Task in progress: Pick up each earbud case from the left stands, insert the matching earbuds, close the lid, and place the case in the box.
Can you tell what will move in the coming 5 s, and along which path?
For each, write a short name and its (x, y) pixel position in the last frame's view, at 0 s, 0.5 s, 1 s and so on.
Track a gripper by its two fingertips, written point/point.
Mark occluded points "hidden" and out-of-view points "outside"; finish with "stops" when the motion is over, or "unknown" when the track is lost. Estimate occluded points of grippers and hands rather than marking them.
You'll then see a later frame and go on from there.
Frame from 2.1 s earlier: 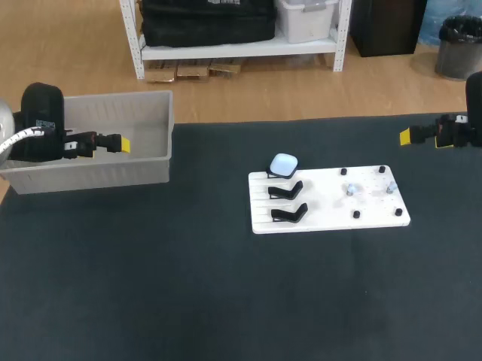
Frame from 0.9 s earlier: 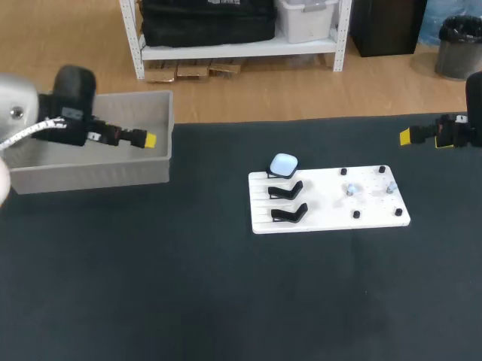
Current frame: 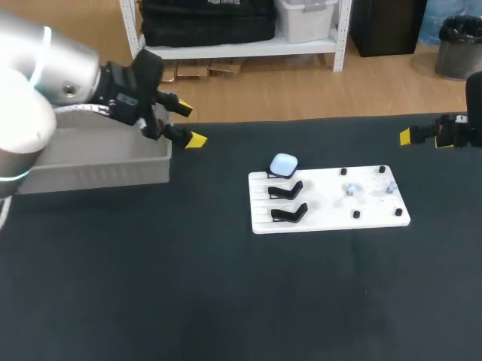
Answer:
robot's left gripper: (193, 113)/(203, 141) (224, 123)/(226, 153) (243, 136)/(242, 166) (254, 148)/(253, 167) (263, 152)/(261, 172) (269, 154)/(268, 171) (275, 157)/(274, 170) (279, 160)/(278, 172) stops

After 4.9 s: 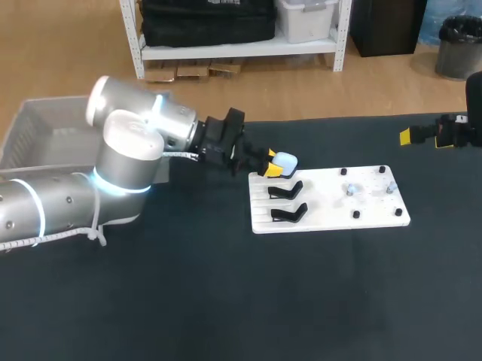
light blue earbud case: (284, 164) (278, 147) (278, 141) (277, 143) (294, 158) (298, 165) (300, 167) stops
robot's left gripper: (281, 164)/(281, 170) (277, 147)/(276, 154) (277, 141)/(276, 149) (276, 142)/(276, 150) (292, 157)/(293, 165) (294, 165)/(295, 173) (298, 167)/(299, 175) stops
robot's right gripper: (404, 141)/(437, 144) (404, 141)/(437, 144) (404, 141)/(437, 144) (404, 141)/(437, 144) (403, 143)/(436, 145) (377, 164)/(408, 157) (353, 178)/(384, 169) (326, 183)/(358, 175) (311, 183)/(345, 174) (305, 179)/(339, 172) (304, 178)/(338, 172)

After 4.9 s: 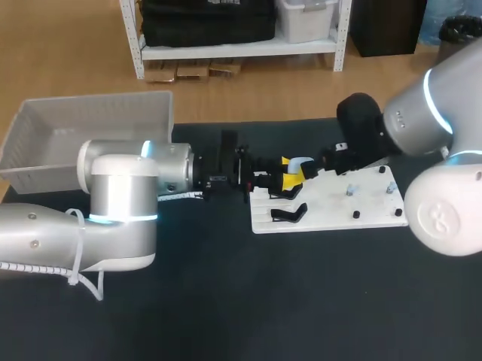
robot's right gripper: (303, 178)/(337, 172) (305, 176)/(340, 171) (306, 175)/(341, 171) (306, 169)/(341, 165) (319, 154)/(353, 143) (371, 174)/(408, 154) (380, 189)/(419, 168) (380, 193)/(412, 179) (385, 191)/(404, 183) (388, 191)/(405, 184) (389, 191)/(403, 185)

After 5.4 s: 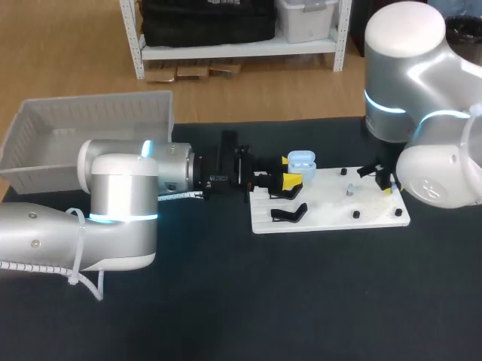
light blue earbud case: (301, 166) (301, 166) (301, 166) (301, 166) (301, 166) (301, 166) (301, 166) (301, 166) (303, 169) (305, 172) (307, 174)
light blue earbud: (393, 187) (394, 184) (395, 172) (370, 165) (349, 166) (329, 167) (318, 160) (321, 157) (322, 158) (320, 159) (314, 161)
robot's left gripper: (300, 169)/(301, 177) (300, 169)/(301, 177) (300, 169)/(301, 177) (300, 169)/(301, 177) (300, 169)/(301, 177) (300, 169)/(301, 177) (300, 169)/(301, 177) (300, 169)/(301, 177) (301, 170)/(302, 179) (302, 175)/(302, 184) (307, 177)/(307, 186)
robot's right gripper: (391, 191)/(399, 188) (392, 190)/(399, 187) (391, 175)/(399, 171) (364, 170)/(371, 165) (349, 171)/(356, 166) (329, 175)/(338, 173) (317, 163)/(326, 161) (321, 162)/(330, 162) (324, 156)/(333, 158) (320, 163)/(328, 165) (316, 161)/(324, 164)

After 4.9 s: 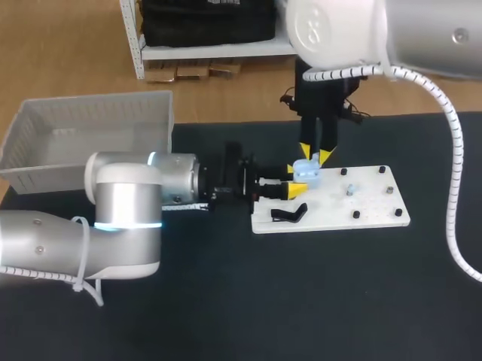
light blue earbud: (315, 160) (313, 166) (313, 168) (313, 168) (313, 169) (314, 170) (314, 172) stops
robot's right gripper: (316, 161)/(324, 164) (315, 167)/(323, 170) (314, 169)/(322, 172) (314, 169)/(322, 172) (315, 170)/(322, 173) (316, 171)/(323, 174) (315, 175)/(323, 177) (311, 174)/(325, 179) (336, 148)/(353, 152) (365, 163)/(384, 167) (356, 179)/(374, 184)

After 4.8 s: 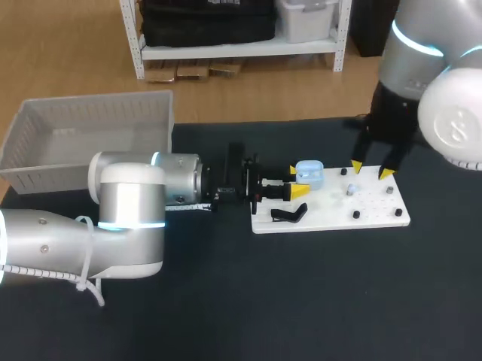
light blue earbud: (351, 190) (351, 190) (351, 190) (351, 190) (351, 190) (351, 190) (351, 190) (351, 190) (351, 190) (358, 176) (353, 150)
robot's right gripper: (362, 173)/(381, 178) (352, 180)/(369, 186) (348, 183)/(366, 189) (351, 184)/(365, 190) (348, 188)/(362, 194) (348, 190)/(361, 195) (348, 191)/(359, 196) (349, 191)/(359, 195) (350, 191)/(358, 194) (357, 177)/(365, 180) (353, 151)/(362, 153)

